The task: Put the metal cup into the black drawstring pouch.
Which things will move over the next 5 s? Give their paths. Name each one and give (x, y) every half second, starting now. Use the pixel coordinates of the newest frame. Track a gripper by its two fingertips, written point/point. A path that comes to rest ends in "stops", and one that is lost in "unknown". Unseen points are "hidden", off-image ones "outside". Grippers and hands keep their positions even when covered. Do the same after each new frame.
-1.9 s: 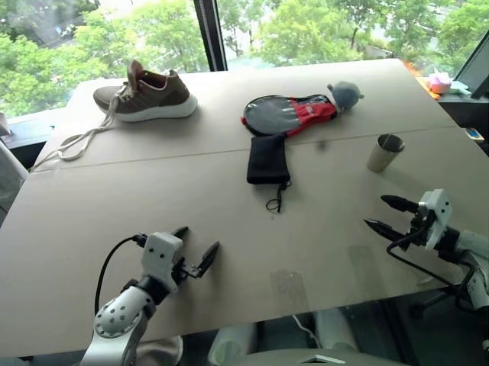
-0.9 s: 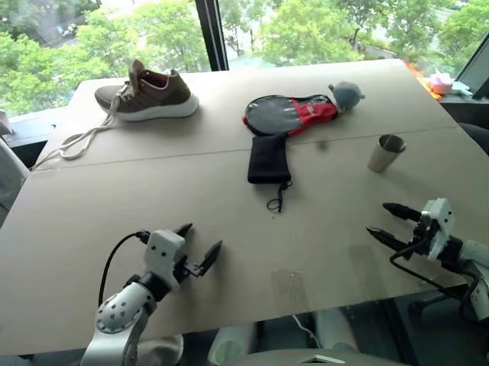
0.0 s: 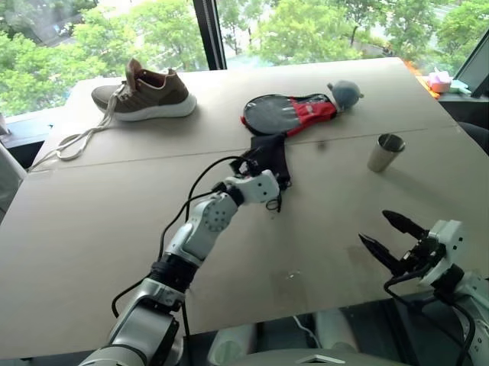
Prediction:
black drawstring pouch: (268, 160) (268, 160) (262, 158) (257, 157) (257, 157) (256, 157) (257, 156) (264, 157) (279, 158) (286, 158) (296, 154)
metal cup: (385, 153) (385, 153) (385, 153) (385, 153) (385, 153) (385, 153) (385, 153) (385, 153) (386, 153) (390, 157) (322, 162)
left gripper: (257, 148)/(280, 175) (258, 154)/(279, 184) (256, 160)/(266, 171) (255, 162)/(261, 168) (233, 160)/(248, 183) (228, 149)/(246, 174) (243, 149)/(258, 162) (255, 152)/(262, 158) (270, 153)/(274, 157) (275, 152)/(278, 156) (286, 148)/(289, 153)
right gripper: (358, 233)/(381, 211) (356, 245)/(376, 214) (355, 246)/(376, 216) (356, 243)/(377, 214) (355, 241)/(377, 212) (355, 240)/(376, 212) (360, 229)/(385, 202) (389, 171)/(424, 145) (380, 170)/(399, 140) (382, 168)/(392, 154) (311, 176)/(322, 165)

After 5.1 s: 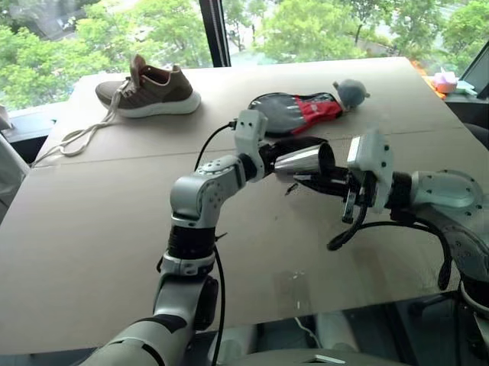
black drawstring pouch: (298, 153) (294, 152) (290, 151) (283, 148) (273, 144) (277, 154) (263, 124) (260, 148) (260, 175) (253, 170) (246, 165)
metal cup: (305, 163) (311, 157) (317, 151) (320, 150) (332, 137) (298, 166) (300, 161) (305, 165) (299, 181) (295, 178) (292, 174)
left gripper: (289, 147)/(291, 153) (294, 144)/(297, 149) (299, 141)/(302, 146) (296, 137)/(299, 142) (285, 135)/(287, 139) (283, 146)/(285, 149) (289, 140)/(291, 145) (279, 162)/(281, 166) (271, 188)/(272, 191) (268, 180)/(270, 184) (265, 172)/(267, 177)
right gripper: (293, 178)/(304, 167) (298, 167)/(308, 159) (302, 157)/(312, 150) (303, 156)/(315, 149) (315, 143)/(329, 138) (287, 169)/(296, 165) (288, 156)/(295, 154) (297, 161)/(303, 160) (295, 179)/(301, 178) (290, 177)/(296, 175) (286, 175)/(292, 173)

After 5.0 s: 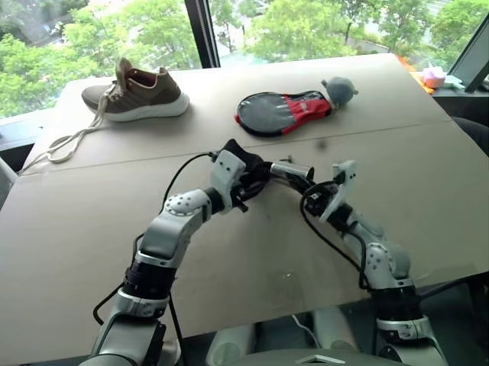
black drawstring pouch: (246, 165) (242, 161) (238, 156) (238, 155) (239, 154) (257, 124) (254, 149) (260, 152) (264, 160) (266, 167) (263, 166)
metal cup: (292, 174) (312, 174) (329, 180) (328, 180) (326, 180) (283, 140) (289, 165) (282, 152) hidden hidden hidden
left gripper: (265, 172)/(267, 177) (249, 171)/(253, 175) (231, 169)/(237, 173) (230, 166)/(235, 170) (228, 164)/(233, 167) (236, 127)/(241, 130) (257, 147)/(260, 151) (263, 159)/(266, 163) (275, 162)/(278, 166) (284, 166)/(287, 170) (270, 162)/(273, 166)
right gripper: (286, 175)/(292, 173) (305, 171)/(312, 171) (323, 176)/(329, 176) (321, 177)/(327, 177) (319, 178)/(325, 177) (274, 140)/(280, 140) (278, 166)/(286, 162) (270, 149)/(278, 149) (272, 171)/(283, 164) (272, 188)/(287, 176) (277, 183)/(293, 170)

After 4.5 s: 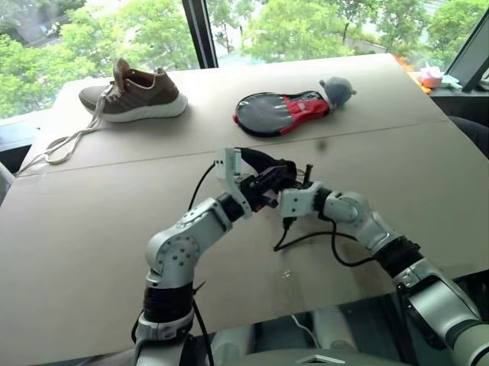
black drawstring pouch: (266, 167) (263, 166) (259, 165) (251, 165) (241, 175) (239, 177) (239, 177) (238, 176) stops
metal cup: hidden hidden hidden (252, 171) (243, 182) (241, 185) (241, 185) hidden hidden hidden hidden
left gripper: (284, 166)/(287, 170) (270, 162)/(273, 166) (256, 159)/(259, 162) (237, 159)/(240, 163) (227, 185)/(230, 189) (224, 191)/(228, 195) (224, 192)/(228, 196) (228, 194)/(231, 198) stops
right gripper: (272, 188)/(287, 176) (277, 183)/(293, 170) (282, 177)/(299, 163) (291, 171)/(304, 154) (270, 180)/(284, 167) (267, 187)/(277, 175) (274, 182)/(278, 179) (298, 176)/(302, 172) (293, 164)/(309, 152) (283, 180)/(295, 169) (287, 177)/(292, 172)

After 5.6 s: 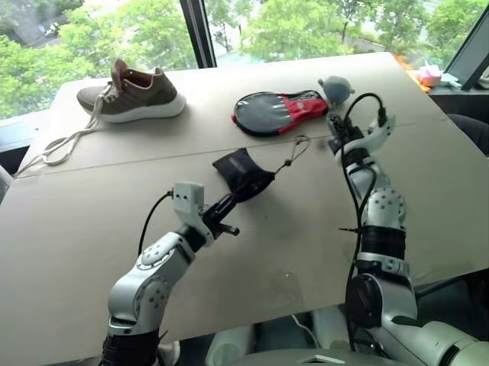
black drawstring pouch: (244, 175) (242, 178) (238, 181) (237, 181) (237, 181) (237, 178) (237, 164) (241, 152) (231, 161) (240, 163) (239, 161)
left gripper: (232, 194)/(236, 197) (229, 197)/(233, 201) (219, 202)/(223, 206) (218, 201)/(222, 204) (218, 199)/(222, 203) (219, 197)/(223, 201) (220, 176)/(228, 181) (212, 119)/(232, 129) (235, 96)/(254, 109) (243, 109)/(251, 113) (241, 119)/(248, 123)
right gripper: (328, 117)/(333, 114) (314, 119)/(319, 117) (275, 179)/(289, 165) (261, 193)/(270, 176) (266, 178)/(272, 168) (274, 149)/(277, 146) (276, 102)/(279, 99) (251, 87)/(254, 83) (232, 82)/(235, 78) (235, 65)/(238, 62) (247, 0)/(251, 0)

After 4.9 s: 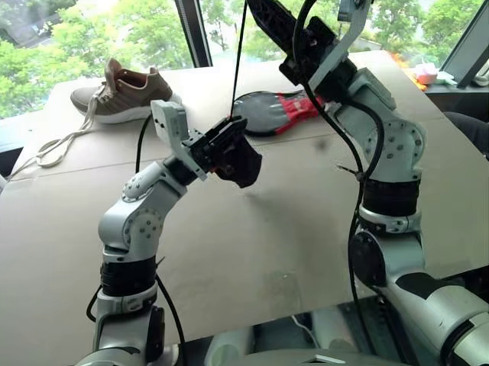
black drawstring pouch: (238, 159) (243, 166) (244, 167) (247, 165) (246, 165) (245, 161) (245, 157) (244, 154) (244, 152) (244, 163) (228, 184)
left gripper: (240, 116)/(248, 120) (243, 134)/(248, 137) (243, 137)/(248, 141) (245, 134)/(250, 138) (245, 133)/(250, 136) (246, 127)/(252, 131) (246, 120)/(253, 125) (244, 117)/(253, 122) (249, 114)/(257, 120) (246, 140)/(253, 146) (205, 191)/(222, 203)
right gripper: (247, 0)/(251, 0) outside (249, 139)/(262, 114) (239, 181)/(254, 146) (234, 189)/(248, 152) (232, 176)/(244, 149) (231, 164)/(241, 145) (228, 138)/(241, 127) outside outside (300, 71)/(304, 66)

